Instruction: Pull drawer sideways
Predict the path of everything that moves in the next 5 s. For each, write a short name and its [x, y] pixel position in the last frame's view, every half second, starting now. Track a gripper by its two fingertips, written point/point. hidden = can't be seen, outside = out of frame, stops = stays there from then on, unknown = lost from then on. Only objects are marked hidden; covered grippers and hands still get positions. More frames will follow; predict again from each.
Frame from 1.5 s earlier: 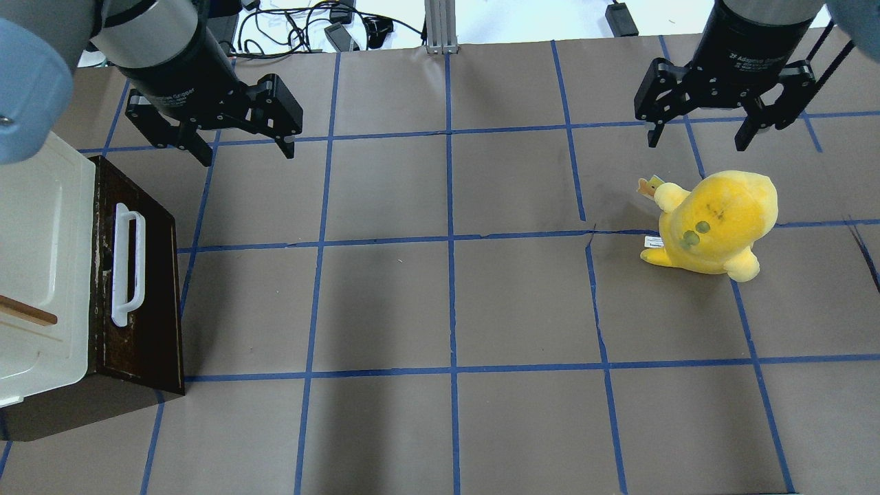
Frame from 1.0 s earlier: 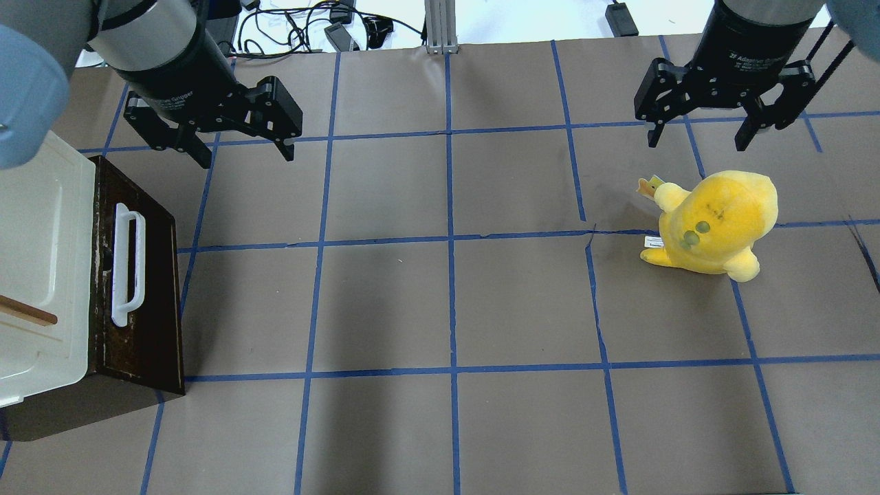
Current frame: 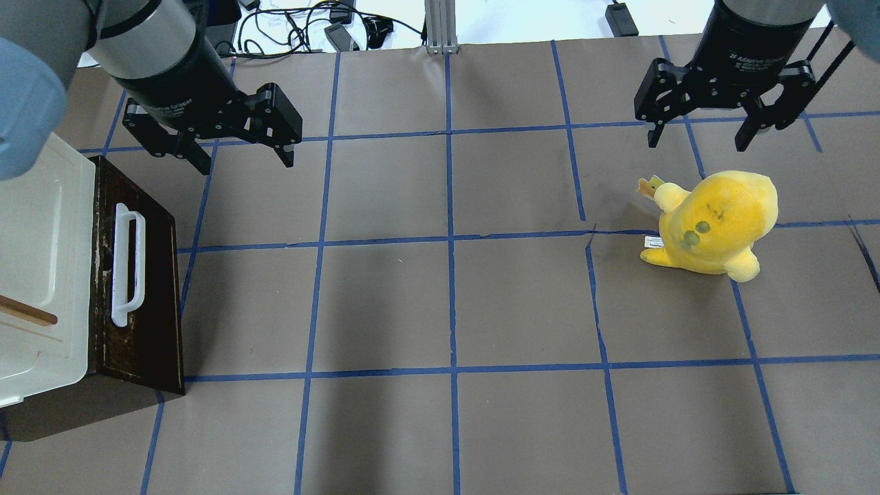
robot's left gripper: [213, 169]/[288, 161] [213, 171]/[288, 162] [214, 171]/[289, 162] [214, 172]/[289, 163] [218, 175]/[292, 167] [265, 225]/[333, 220] [273, 259]/[333, 267] [229, 275]/[283, 296] [177, 263]/[222, 297] [132, 252]/[173, 292] [119, 253]/[158, 292]

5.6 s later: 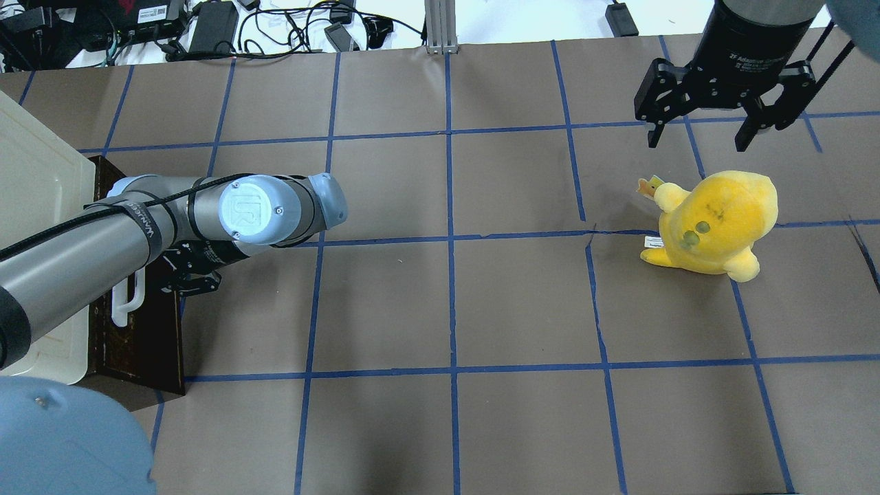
wooden drawer with white handle: [93, 271] [93, 271] [93, 271] [97, 271] [108, 269] [115, 269] [122, 269] [130, 269] [135, 268] [140, 267] [143, 267]
robot's left gripper: [114, 261]/[144, 289] [111, 271]/[133, 290] [120, 273]/[136, 287] [128, 273]/[140, 284] [141, 270]/[152, 281] [150, 267]/[161, 278] [159, 264]/[170, 276] [169, 262]/[179, 273] [178, 260]/[187, 272] [183, 256]/[192, 268] [184, 252]/[194, 264]

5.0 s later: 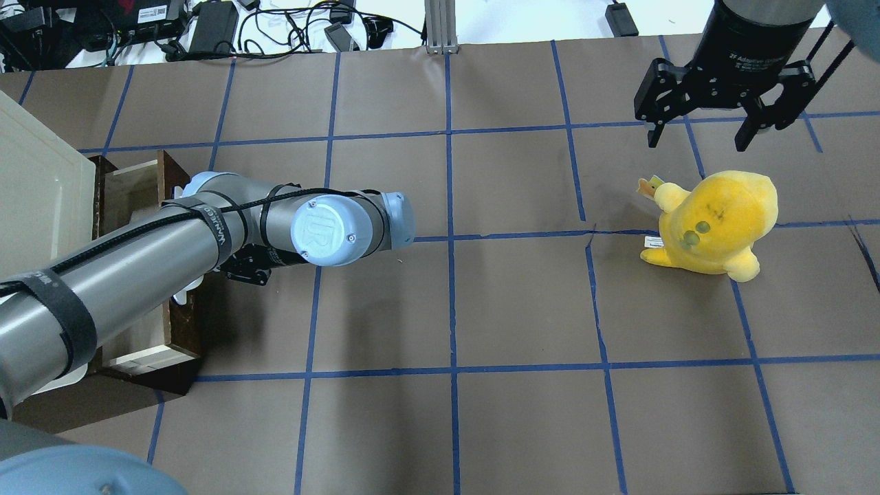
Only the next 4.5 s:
robot's left gripper: [184, 252]/[194, 264] [193, 250]/[202, 262] [201, 250]/[209, 262] [204, 249]/[213, 261] [201, 237]/[238, 270] [224, 231]/[283, 252] [252, 204]/[326, 206] [243, 169]/[319, 159] [211, 157]/[285, 145] [208, 162]/[282, 150]

